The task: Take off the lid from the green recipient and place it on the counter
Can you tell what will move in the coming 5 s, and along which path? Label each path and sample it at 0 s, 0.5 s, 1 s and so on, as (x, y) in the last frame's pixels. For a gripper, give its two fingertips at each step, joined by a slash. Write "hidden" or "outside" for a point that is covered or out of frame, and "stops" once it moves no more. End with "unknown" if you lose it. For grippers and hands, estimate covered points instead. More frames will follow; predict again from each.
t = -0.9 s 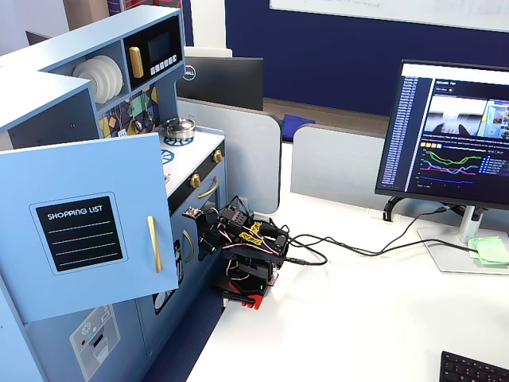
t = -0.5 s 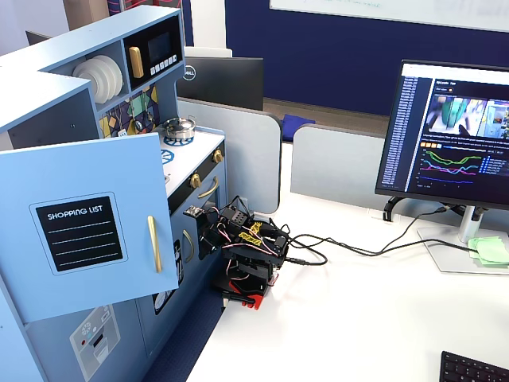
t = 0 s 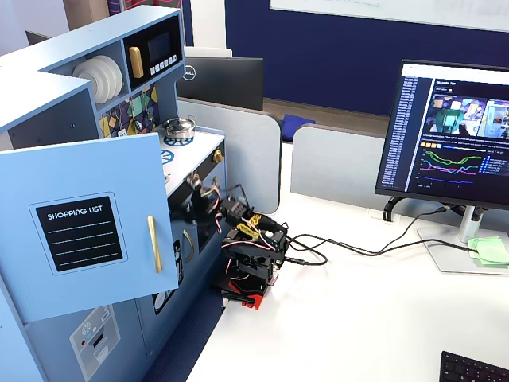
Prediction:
green lid: hidden hidden hidden hidden hidden hidden (153, 130) (158, 143) (164, 156) stops
black robot gripper: (168, 216)/(169, 219) (154, 185)/(155, 189) (144, 160)/(143, 175) (138, 155)/(141, 171) (142, 161)/(144, 167) (153, 138)/(154, 144) (162, 129)/(162, 135) (165, 143)/(166, 148) (169, 156)/(170, 161) (164, 148)/(167, 154) (181, 212)/(183, 214)

